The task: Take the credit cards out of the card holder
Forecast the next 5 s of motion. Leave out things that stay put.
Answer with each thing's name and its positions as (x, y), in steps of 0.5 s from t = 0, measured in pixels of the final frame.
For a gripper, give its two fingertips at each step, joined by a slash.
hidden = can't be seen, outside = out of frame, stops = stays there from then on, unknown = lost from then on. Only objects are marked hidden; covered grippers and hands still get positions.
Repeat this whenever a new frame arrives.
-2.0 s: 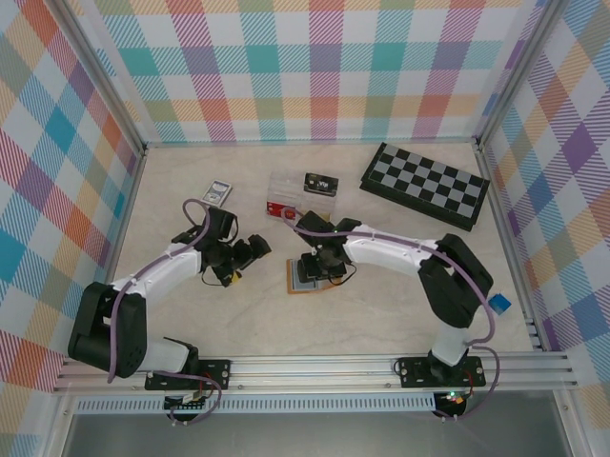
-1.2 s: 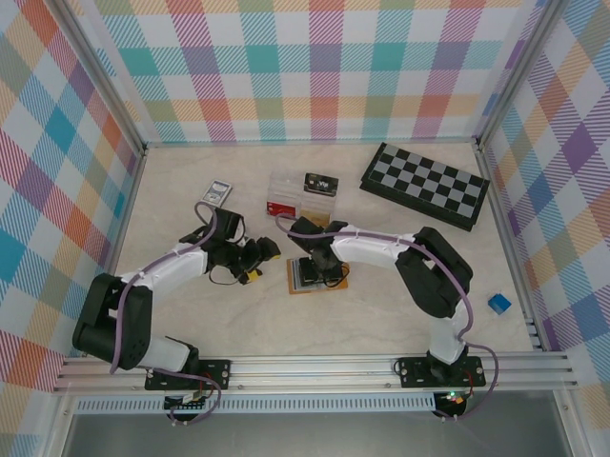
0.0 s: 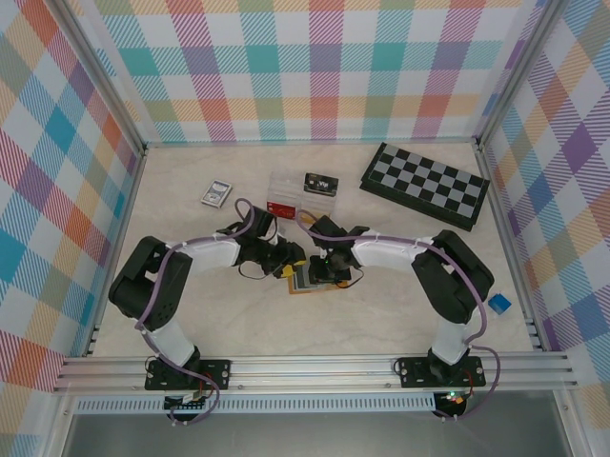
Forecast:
robot's left gripper: (298, 267)/(307, 262) (300, 265)/(309, 259) (300, 265)/(310, 258) (300, 265)/(305, 261) (300, 265)/(303, 263) (298, 265)/(305, 260) (302, 252)/(312, 248) (303, 254)/(312, 250) (311, 253)/(317, 250) (324, 260)/(332, 256) (327, 261)/(334, 257)
robot's right gripper: (317, 277)/(325, 277) (317, 278)/(324, 277) (316, 275)/(326, 275) (311, 275)/(319, 274) (318, 277)/(325, 276) (320, 276)/(324, 276) (319, 275)/(323, 276) (318, 276)/(322, 276) (317, 265)/(326, 266) (332, 256)/(346, 256) (334, 261)/(346, 261)

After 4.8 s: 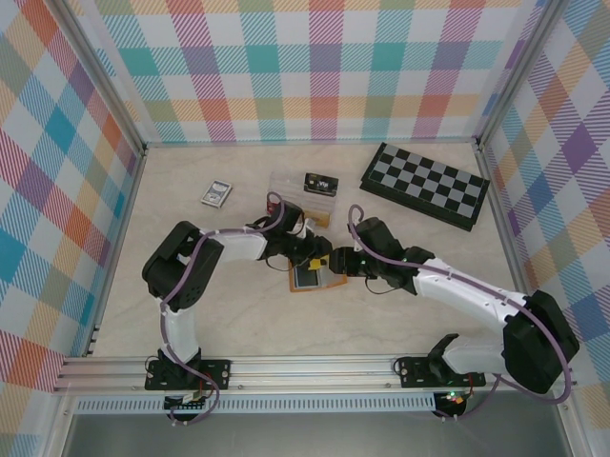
robot's left gripper: (327, 261)/(335, 256) (324, 259)/(330, 255) (313, 252)/(320, 248) (297, 262)/(302, 259) (296, 268)/(301, 265) stops
robot's right gripper: (334, 258)/(347, 258) (331, 267)/(340, 267) (320, 260)/(328, 260) (322, 261)/(330, 261) (325, 264)/(335, 264) (314, 264)/(318, 264) (316, 265)/(320, 265) stops

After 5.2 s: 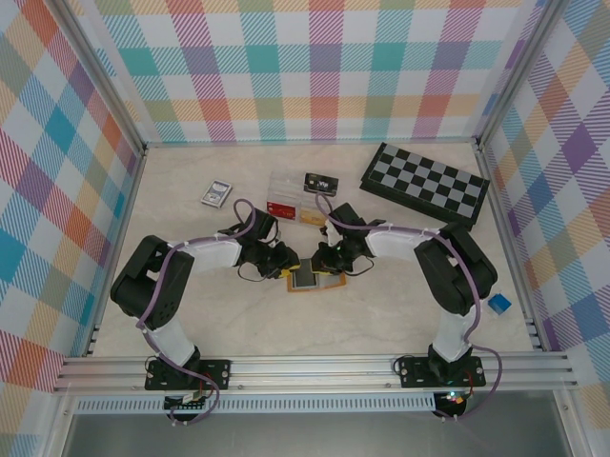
black credit card: (304, 272) (305, 272) (305, 272) (304, 272) (306, 273) (308, 273) (309, 273) (308, 273) (309, 273) (318, 266) (323, 249)
robot's left gripper: (293, 268)/(299, 265) (294, 269)/(299, 266) (294, 268)/(299, 266) (294, 269)/(299, 266) (291, 268)/(299, 265) (292, 265)/(297, 263) (298, 271)/(301, 270) (298, 270)/(301, 269) (297, 270)/(300, 269) (297, 269)/(302, 267) (297, 246)/(309, 238)
robot's right gripper: (315, 268)/(318, 269) (317, 267)/(321, 268) (315, 268)/(318, 269) (316, 268)/(316, 268) (319, 269)/(319, 269) (321, 270)/(321, 270) (320, 269)/(321, 269) (315, 269)/(319, 270) (319, 268)/(320, 269) (327, 265)/(327, 265) (335, 243)/(335, 243)

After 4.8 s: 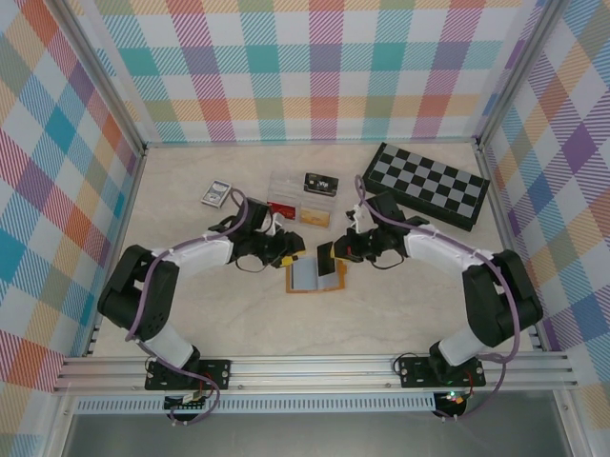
black credit card: (326, 259) (318, 234) (317, 226) (316, 217) (314, 212) (324, 200) (324, 182) (319, 174) (319, 178) stops
robot's left gripper: (297, 255)/(306, 250) (306, 232)/(315, 222) (313, 217)/(314, 216) (312, 210)/(312, 210) (308, 206)/(308, 206) (282, 234)/(302, 220) (242, 246)/(272, 236) (213, 233)/(246, 226) (211, 232)/(243, 225) (214, 233)/(246, 226) (216, 234)/(247, 226)
robot's right gripper: (334, 254)/(334, 254) (329, 229)/(329, 229) (327, 219)/(328, 219) (324, 220)/(328, 225) (323, 214)/(324, 216) (334, 207)/(334, 207) (337, 180)/(337, 180) (332, 173)/(332, 172) (332, 176)/(332, 176) (334, 182)/(334, 182) (336, 179)/(336, 179)

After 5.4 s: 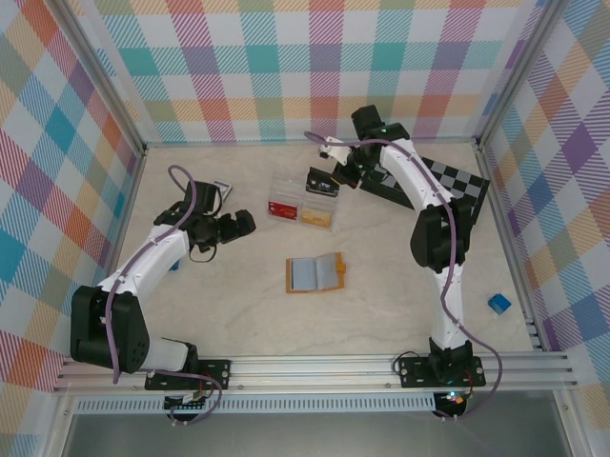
robot's left gripper: (218, 234)/(249, 227) (221, 235)/(251, 227) (222, 236)/(252, 228) (224, 236)/(253, 228) (229, 239)/(257, 229) (228, 258)/(256, 245) (230, 268)/(257, 253) (246, 268)/(267, 256) (278, 277)/(287, 272) (291, 277)/(295, 274) (294, 273)/(298, 270)
robot's right gripper: (337, 176)/(337, 176) (337, 183)/(338, 183) (333, 187)/(334, 184) (331, 176)/(337, 169) (338, 188)/(348, 183) (317, 266)/(336, 259) (307, 279)/(325, 273) (309, 276)/(323, 273) stops

